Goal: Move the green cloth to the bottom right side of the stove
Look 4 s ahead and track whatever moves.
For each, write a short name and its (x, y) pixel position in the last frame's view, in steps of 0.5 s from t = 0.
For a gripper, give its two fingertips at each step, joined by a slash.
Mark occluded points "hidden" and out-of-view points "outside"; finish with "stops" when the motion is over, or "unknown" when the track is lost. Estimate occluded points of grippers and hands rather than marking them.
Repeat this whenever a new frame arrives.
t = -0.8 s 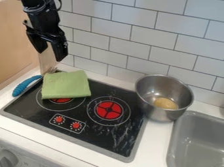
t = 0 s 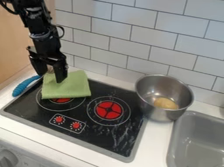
green cloth: (66, 85) (66, 85) (66, 85) (66, 86) (68, 88) (75, 97) (94, 115) (116, 138) (124, 152)
black robot gripper: (42, 74)/(61, 82) (47, 77)/(65, 85) (49, 80)/(68, 89) (49, 84)/(67, 92) (51, 87)/(69, 96) (57, 94)/(76, 105) (75, 110)/(94, 124) (96, 130)/(115, 149) (104, 140)/(123, 162)

